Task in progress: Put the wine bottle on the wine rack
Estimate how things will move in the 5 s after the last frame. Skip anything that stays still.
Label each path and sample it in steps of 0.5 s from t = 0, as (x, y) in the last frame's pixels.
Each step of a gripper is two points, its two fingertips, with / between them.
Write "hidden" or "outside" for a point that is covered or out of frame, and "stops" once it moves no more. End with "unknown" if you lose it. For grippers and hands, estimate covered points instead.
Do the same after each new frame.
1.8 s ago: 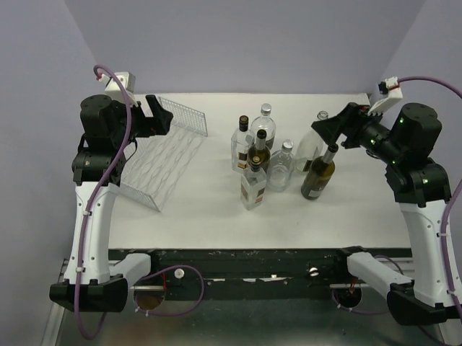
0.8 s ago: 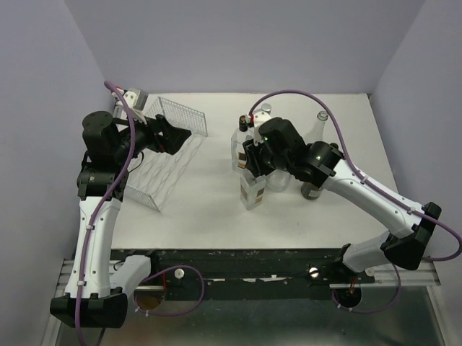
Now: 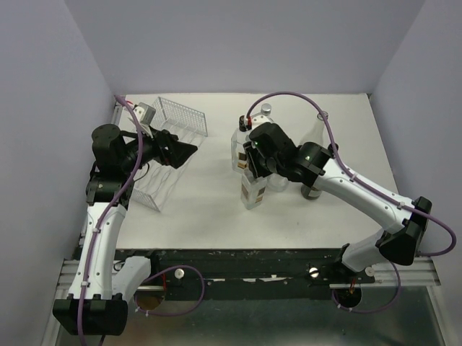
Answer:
square clear bottle with gold label: (253, 185) (248, 177) (243, 170) (242, 167) (241, 162) (233, 160) (228, 158) (227, 156) (228, 155) stops
robot's left gripper: (178, 135)/(196, 146) (210, 149)/(220, 171) (224, 168)/(234, 193) (235, 163)/(243, 188) (233, 157)/(241, 179) (220, 145)/(223, 165) (222, 145)/(219, 160) (223, 143)/(220, 158) (223, 143)/(220, 158) (225, 143)/(221, 157) (225, 138)/(221, 156)
robot's right gripper: (251, 166)/(259, 163) (250, 152)/(258, 148) (251, 149)/(259, 146) (248, 148)/(255, 145) (247, 148)/(259, 143) (259, 153)/(281, 142) (247, 179)/(267, 164) (247, 197)/(259, 185) (249, 195)/(258, 187) stops

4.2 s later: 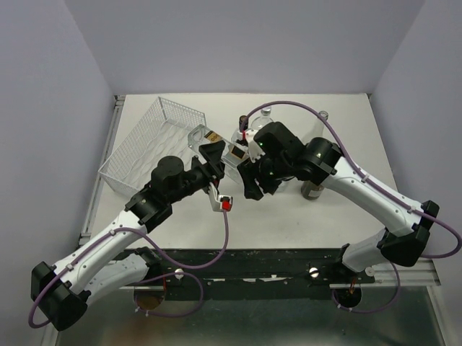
square clear bottle with gold label: (229, 154) (230, 153) (231, 151) (224, 161) (214, 178) (196, 191) (179, 196) (161, 197) (147, 191) (143, 189) (142, 189)
robot's left gripper: (225, 143)/(221, 157) (224, 141)/(220, 155) (224, 137)/(221, 157) (211, 141)/(213, 162) (152, 118)/(183, 139) (126, 117)/(164, 131) (121, 122)/(160, 136) (130, 124)/(166, 138) (130, 123)/(167, 137) (132, 126)/(169, 139) (132, 128)/(168, 141)
robot's right gripper: (246, 195)/(258, 184) (249, 194)/(254, 189) (249, 193)/(255, 188) (249, 186)/(256, 181) (239, 201)/(244, 196) (223, 230)/(227, 224) (212, 229)/(216, 223) (191, 223)/(195, 218) (175, 217)/(179, 211) (169, 215)/(173, 210) (168, 215)/(172, 210)

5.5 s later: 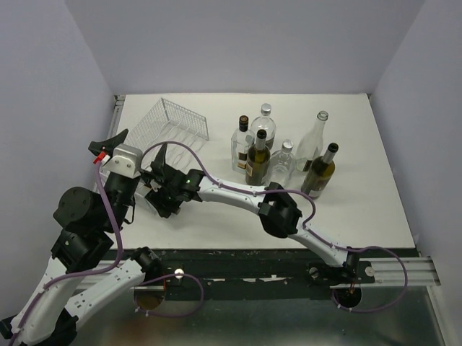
green wine bottle with brown label: (258, 161) (258, 161) (258, 161) (258, 161) (258, 161) (258, 161) (259, 161) (250, 161) (240, 169) stops
robot's left gripper: (130, 129)/(166, 142) (127, 129)/(164, 142) (124, 122)/(163, 142) (151, 120)/(185, 145) (170, 118)/(200, 142) (178, 116)/(207, 141) (183, 121)/(211, 145) (208, 147)/(228, 171) (223, 162)/(237, 188) (229, 171)/(239, 195) (224, 166)/(235, 189)
robot's right gripper: (161, 216)/(170, 205) (168, 217)/(181, 199) (186, 173)/(204, 156) (241, 128)/(267, 114) (252, 142)/(273, 133) (251, 145)/(267, 138) (255, 142)/(262, 140) (252, 140)/(260, 137) (252, 144)/(258, 141) (249, 147)/(253, 143) (249, 148)/(257, 142)

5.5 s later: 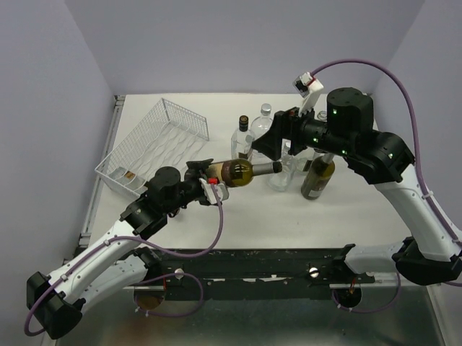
green wine bottle with brown label: (235, 172) (233, 183) (232, 187) (234, 186) (235, 186) (234, 186) (233, 180) (227, 169) (204, 187) (191, 191) (178, 183)
robot's left gripper: (214, 161)/(222, 184) (220, 163)/(219, 184) (223, 164)/(219, 184) (224, 162)/(220, 183) (223, 163)/(220, 184) (223, 162)/(219, 183) (221, 154)/(218, 178) (207, 157)/(210, 183) (169, 122)/(197, 148) (160, 119)/(191, 143) (160, 119)/(191, 144)
robot's right gripper: (254, 144)/(274, 133) (256, 170)/(274, 155) (252, 205)/(268, 190) (249, 214)/(262, 204) (249, 217)/(262, 207) (252, 217)/(258, 212) (252, 211)/(257, 206) (248, 202)/(254, 197) (229, 214)/(234, 209) (217, 218)/(222, 212) (201, 212)/(206, 207)

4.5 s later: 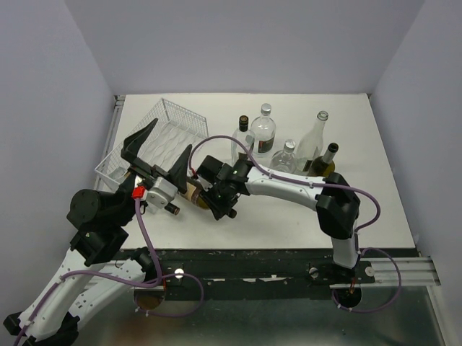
green wine bottle with brown label: (191, 191) (178, 183) (165, 176) (161, 172) (159, 172) stops
robot's left gripper: (160, 119)/(191, 143) (160, 119)/(191, 144) (163, 122)/(192, 147) (159, 126)/(189, 151) (157, 131)/(186, 156) (158, 136)/(186, 161) (155, 137)/(184, 161) (150, 118)/(183, 146) (181, 116)/(208, 145) (188, 122)/(213, 146) (188, 123)/(213, 146)
robot's right gripper: (216, 218)/(221, 212) (201, 212)/(205, 207) (188, 202)/(192, 196) (182, 197)/(186, 191) (180, 193)/(184, 187) (175, 191)/(183, 181) (179, 190)/(191, 177) (198, 171)/(214, 156) (237, 136)/(260, 127) (236, 129)/(252, 125) (236, 127)/(250, 124)

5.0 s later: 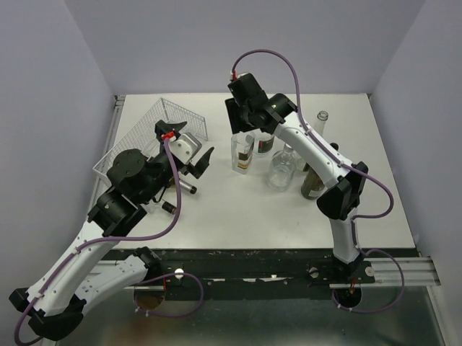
square clear bottle with black cap: (243, 146) (245, 149) (244, 162) (242, 175) (240, 186) stops
robot's left gripper: (188, 123)/(213, 146) (191, 130)/(215, 154) (197, 145)/(219, 169) (221, 178)/(233, 203) (230, 188)/(238, 214) (233, 190)/(238, 210) (224, 180)/(231, 200) (219, 170)/(222, 189) (222, 165)/(220, 183) (222, 159)/(221, 177) (222, 161)/(220, 179)
robot's right gripper: (236, 127)/(250, 123) (243, 131)/(250, 129) (251, 137)/(258, 134) (254, 160)/(259, 156) (253, 165)/(258, 160) (252, 166)/(256, 160) (251, 158)/(265, 144) (255, 158)/(272, 146) (259, 199)/(272, 186) (254, 215)/(266, 202) (260, 215)/(265, 210)

